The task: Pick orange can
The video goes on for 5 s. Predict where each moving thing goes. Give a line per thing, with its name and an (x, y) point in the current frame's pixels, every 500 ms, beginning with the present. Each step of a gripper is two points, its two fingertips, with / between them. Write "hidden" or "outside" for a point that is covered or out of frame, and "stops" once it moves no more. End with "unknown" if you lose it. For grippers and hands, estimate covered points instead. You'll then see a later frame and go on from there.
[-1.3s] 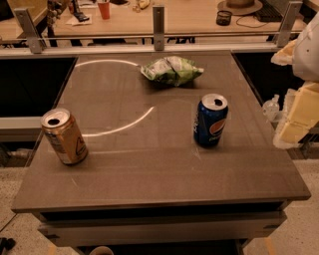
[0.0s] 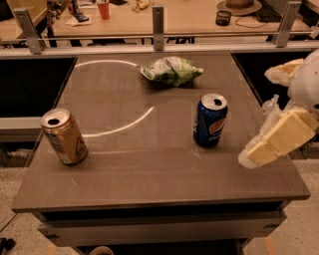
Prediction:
robot gripper: (266, 74)/(241, 161) (243, 93)/(228, 187) (220, 112)/(214, 212) (203, 129)/(203, 233) (199, 139)/(195, 245) (170, 127)/(154, 228) (143, 116)/(114, 211) (124, 117)/(82, 211) (111, 115)/(61, 202) (101, 110)/(45, 188) (96, 107)/(36, 176)

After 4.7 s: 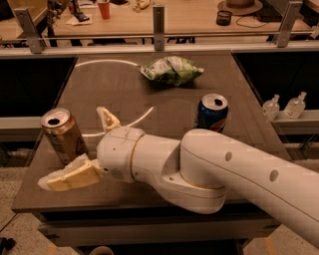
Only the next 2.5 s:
orange can: (65, 136) (65, 136) (65, 136) (65, 136) (64, 132) (63, 125)
robot gripper: (98, 109)/(39, 183) (96, 106)/(35, 172) (93, 106)/(33, 170) (76, 115)/(40, 155) (70, 115)/(44, 145) (69, 109)/(45, 138)

